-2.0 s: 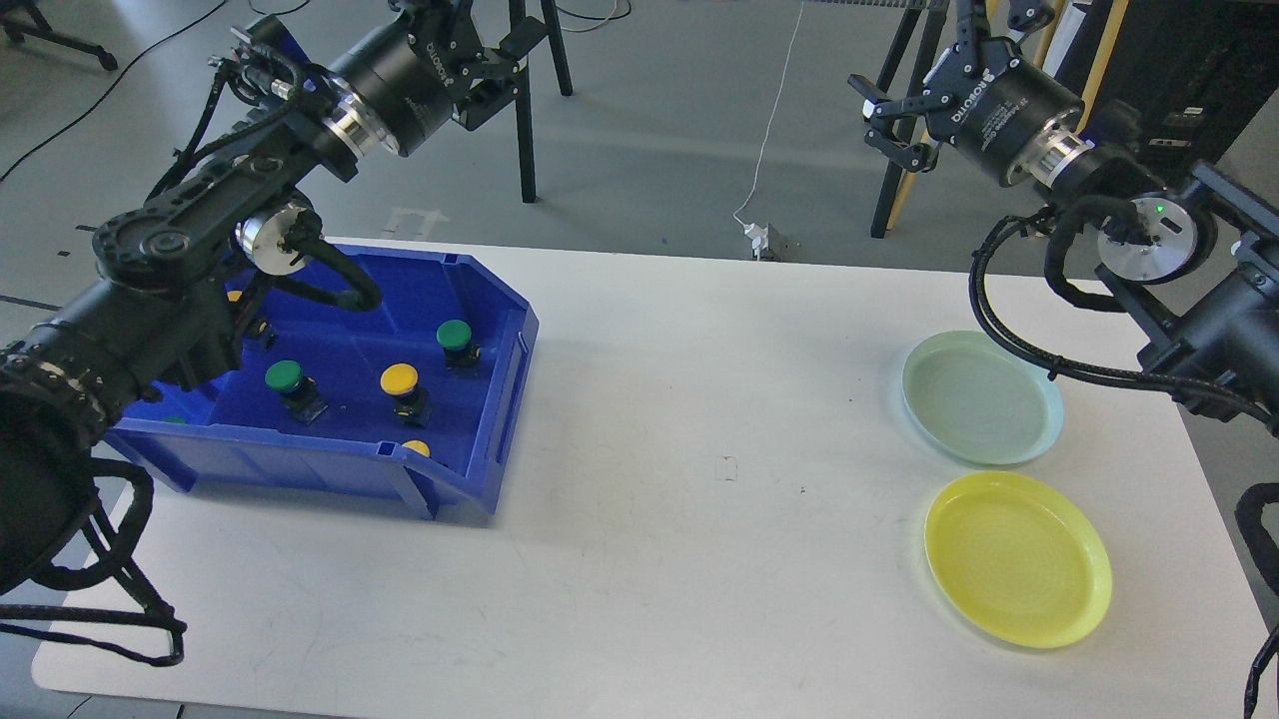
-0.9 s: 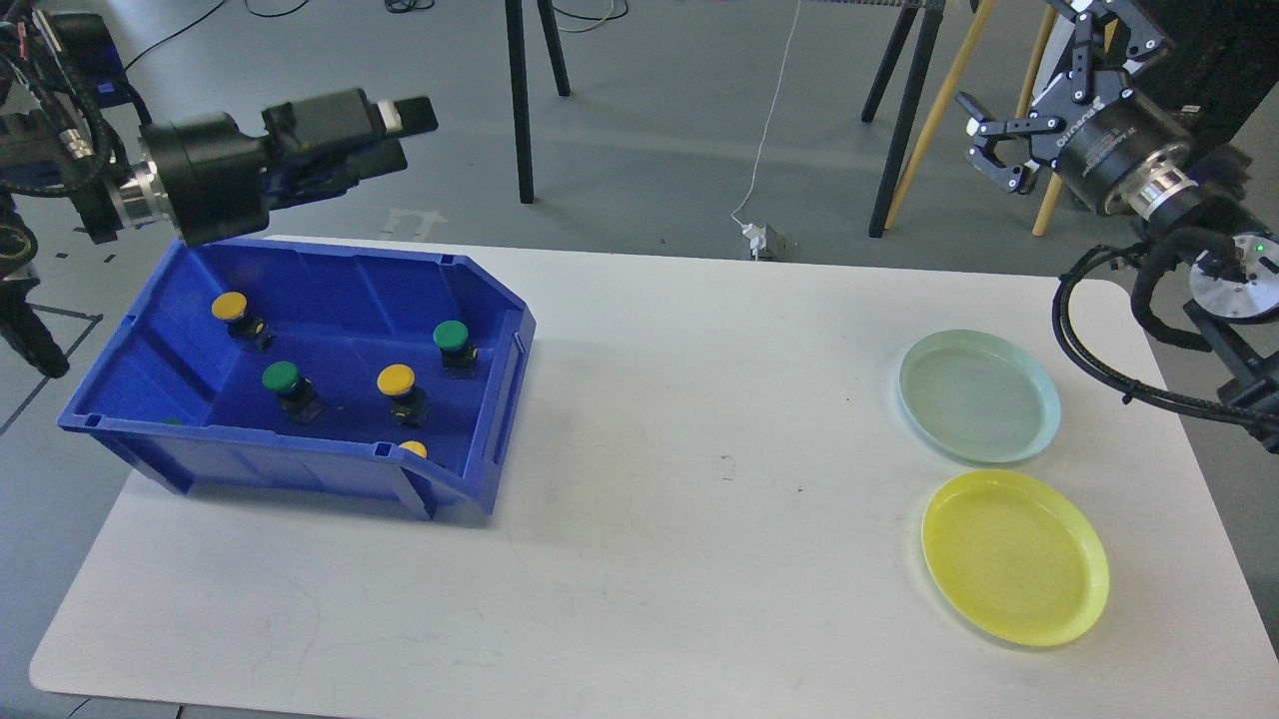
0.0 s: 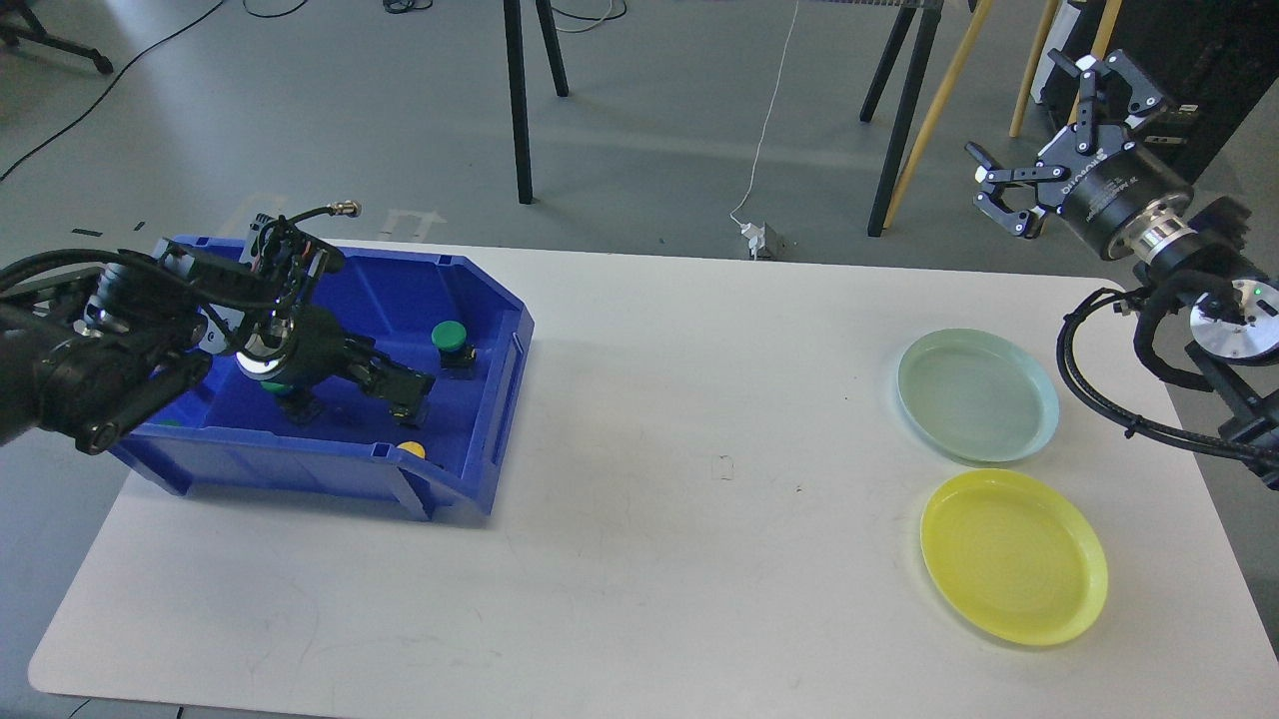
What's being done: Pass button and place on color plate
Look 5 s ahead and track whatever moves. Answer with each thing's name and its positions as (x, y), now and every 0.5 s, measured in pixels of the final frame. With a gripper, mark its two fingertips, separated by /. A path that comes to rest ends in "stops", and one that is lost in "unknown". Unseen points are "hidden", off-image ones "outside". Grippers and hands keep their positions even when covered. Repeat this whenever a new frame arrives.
yellow push button: (404, 393) (404, 393) (408, 397) (512, 166) (758, 111) (833, 153) (829, 146) (828, 143) (837, 138) (990, 306) (1009, 547)
robot's left gripper: (416, 383)/(358, 351) (424, 397)/(370, 369) (394, 395)/(394, 395) (383, 207)/(383, 207) (766, 138)/(766, 139) (804, 165)/(803, 166) (800, 154)/(799, 156) (794, 154)/(793, 156) (791, 118)/(769, 182) (631, 24)/(633, 108) outside/(391, 39)
robot's right gripper: (1052, 55)/(974, 139) (1063, 59)/(984, 143) (1072, 73)/(993, 155) (1097, 61)/(1014, 145) (1081, 84)/(1004, 194) (994, 111)/(925, 217) (880, 112)/(833, 210) (835, 136)/(829, 149) (849, 122)/(849, 122) (992, 271)/(992, 271) (1062, 528)/(1000, 595)

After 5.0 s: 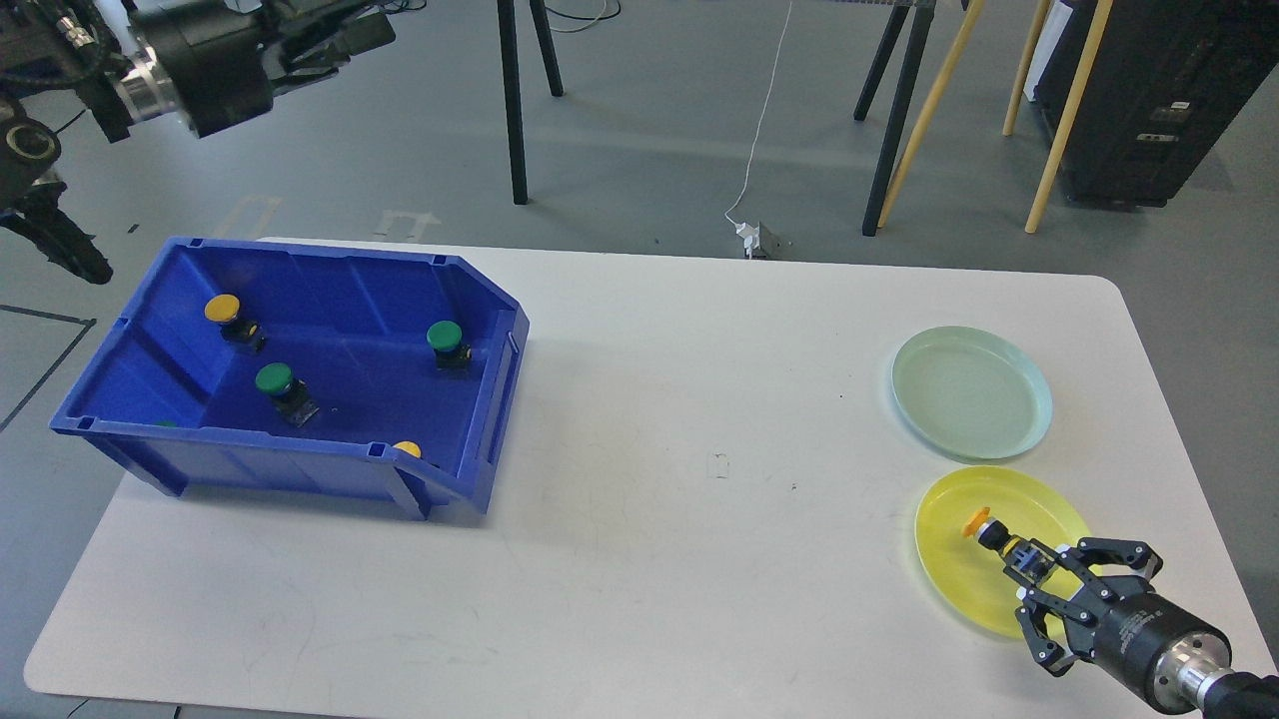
green push button: (286, 393) (286, 393) (286, 393) (289, 395) (301, 400) (398, 346) (582, 238) (755, 175) (771, 189) stops
robot's left gripper: outside/(394, 39) (328, 345)/(272, 290) (308, 384)/(249, 336) (303, 404)/(242, 364) (307, 403)/(271, 381) (282, 394)/(282, 394) (413, 166)/(413, 166) (724, 189)/(724, 189) (740, 197)/(739, 198) (736, 196)/(736, 197) (738, 169)/(716, 221)
robot's right gripper: (1062, 529)/(1001, 596) (1125, 342)/(1033, 405) outside outside outside/(1074, 15) outside/(1073, 25) outside/(1061, 72) (1031, 78)/(962, 177) (837, 135)/(803, 227) (778, 160)/(772, 180) (784, 163)/(783, 163)

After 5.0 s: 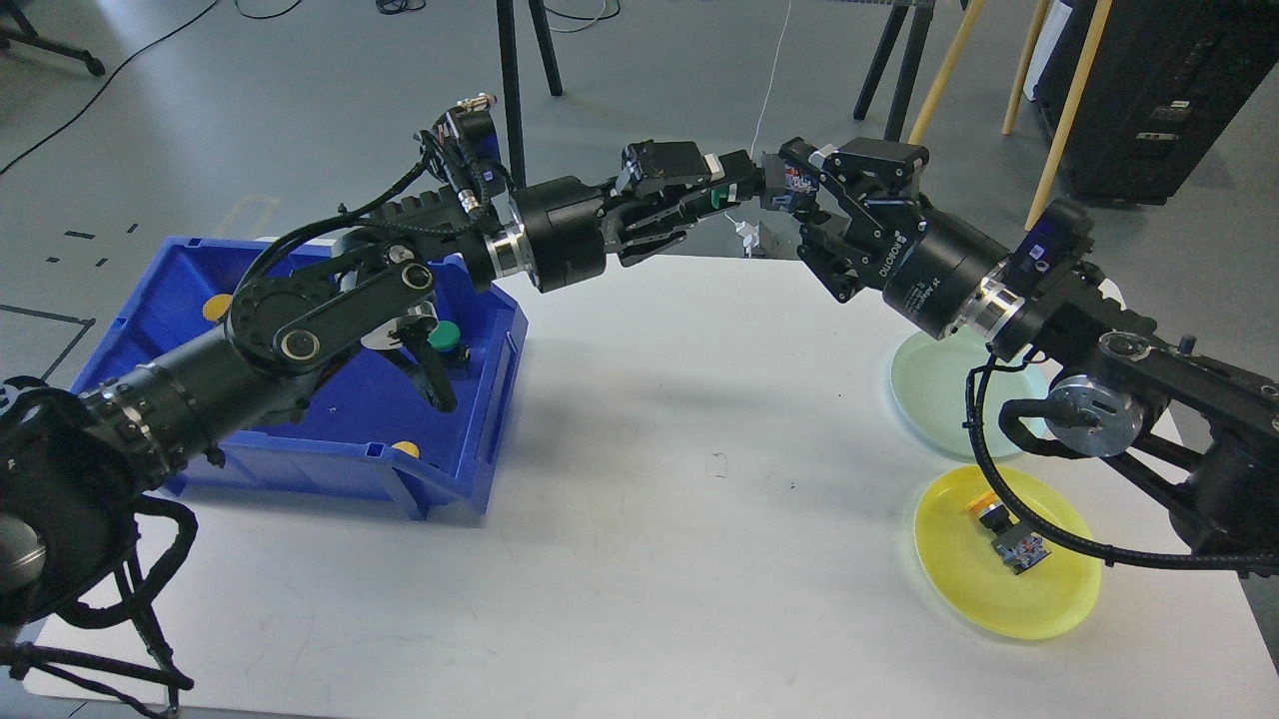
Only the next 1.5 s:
green push button: (765, 186) (851, 186) (990, 376) (994, 386)
robot's left gripper: (739, 173)/(718, 219) (727, 151)/(709, 215) (725, 147)/(708, 213) (551, 37)/(568, 126)
robot's right gripper: (782, 164)/(782, 165) (893, 188)/(893, 188) (1025, 359)/(985, 404) (1049, 200)/(983, 273)

